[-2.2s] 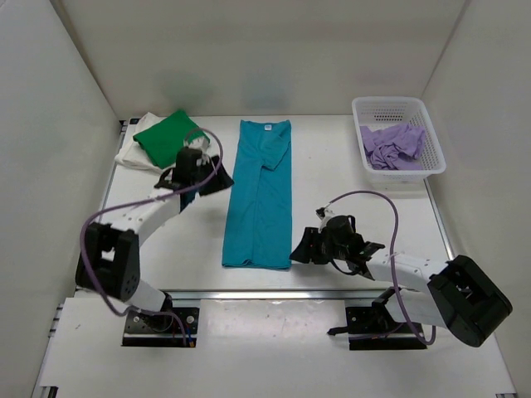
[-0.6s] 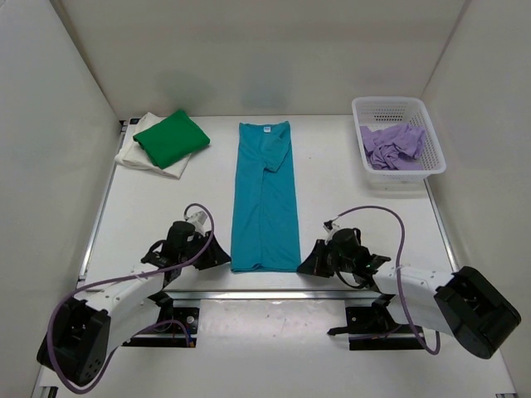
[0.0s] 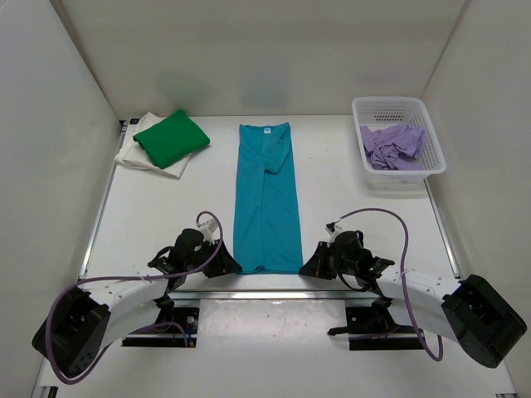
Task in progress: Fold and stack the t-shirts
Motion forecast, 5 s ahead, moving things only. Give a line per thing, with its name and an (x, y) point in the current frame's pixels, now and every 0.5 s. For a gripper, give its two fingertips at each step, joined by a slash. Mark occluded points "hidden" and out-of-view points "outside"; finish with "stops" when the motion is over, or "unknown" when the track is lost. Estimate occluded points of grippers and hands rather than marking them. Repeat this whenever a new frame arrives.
teal t-shirt: (267, 201) (266, 206) (267, 188) (268, 178) (268, 175) stops
robot's left gripper: (235, 270)/(241, 269) (233, 274)/(233, 274) (239, 217)/(239, 217) (238, 191)/(238, 191) (245, 168)/(245, 168) (231, 169)/(241, 165) (245, 206)/(250, 203) (243, 209)/(249, 206) (235, 197)/(241, 194) (235, 201)/(235, 201) (233, 221)/(239, 219)
robot's right gripper: (300, 271)/(301, 272) (299, 273)/(300, 273) (298, 202)/(300, 202) (298, 179)/(299, 179) (294, 163)/(296, 164) (295, 164)/(297, 165) (267, 173)/(268, 173) (253, 156)/(254, 157) (270, 145)/(272, 145) (285, 128)/(288, 127) (330, 204)/(335, 205)

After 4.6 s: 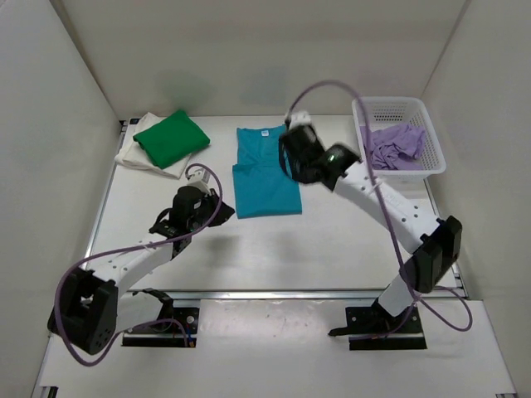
teal t-shirt: (267, 172) (267, 172) (267, 172) (267, 172) (268, 176) (268, 188) (265, 214) (270, 189) (269, 168) (254, 180) (259, 213)
robot's left gripper: (234, 210)/(234, 210) (230, 222)/(239, 218) (235, 222)/(242, 217) (240, 216)/(244, 214) (241, 216)/(241, 216) (236, 233)/(236, 233) (226, 238)/(226, 238) (240, 182)/(240, 182) (240, 164)/(240, 164) (230, 211)/(230, 211) (218, 232)/(218, 232)
robot's right gripper: (301, 170)/(303, 169) (321, 210)/(329, 211) (302, 218)/(309, 222) (298, 208)/(303, 211) (298, 207)/(300, 209) (299, 232)/(300, 233) (296, 245)/(298, 245) (301, 171)/(303, 172) (294, 144)/(295, 145) (292, 214)/(294, 214) (291, 233)/(293, 233)

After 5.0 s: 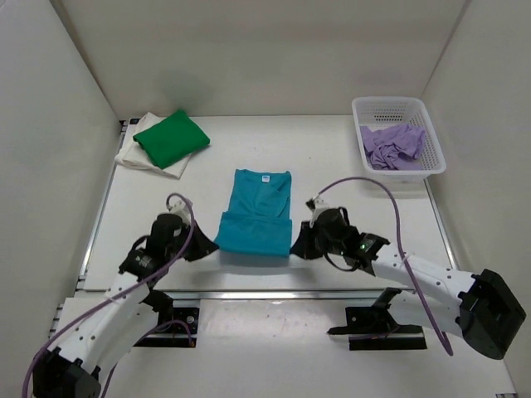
teal t-shirt: (258, 215) (271, 178) (263, 170) (262, 170) (264, 173) (249, 205) (245, 212) stops
robot's left gripper: (217, 246)/(217, 246) (237, 168)/(237, 168) (217, 170)/(230, 163) (253, 155)/(253, 155) (266, 183)/(266, 183) (244, 216)/(244, 216) (231, 215)/(231, 215) (223, 236)/(223, 236) (221, 222)/(224, 221) (215, 219)/(218, 217) (193, 209)/(205, 204)
robot's right gripper: (291, 250)/(293, 250) (292, 145)/(294, 145) (274, 136)/(286, 139) (305, 105)/(308, 105) (331, 143)/(333, 143) (286, 177)/(288, 177) (249, 198)/(250, 198) (259, 192)/(260, 193) (264, 211)/(266, 211) (276, 229)/(278, 229) (283, 224)/(292, 223)

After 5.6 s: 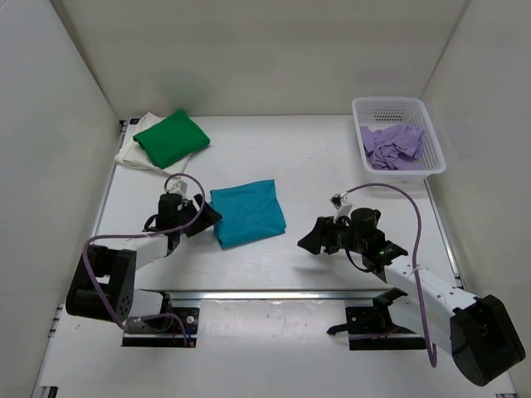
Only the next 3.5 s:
teal t-shirt: (246, 213) (250, 191) (255, 169) (223, 153) (180, 139) (167, 135) stops
robot's left gripper: (206, 224)/(220, 216) (224, 218)/(231, 214) (241, 174)/(241, 174) (187, 92)/(188, 92) (139, 159)/(147, 148) (131, 151)/(145, 132) (175, 167)/(196, 156) (180, 210)/(203, 202)
robot's right gripper: (298, 242)/(312, 240) (300, 240)/(313, 238) (304, 235)/(317, 234) (304, 237)/(316, 237) (302, 238)/(314, 238) (294, 245)/(314, 241) (288, 247)/(307, 242) (286, 249)/(305, 244)

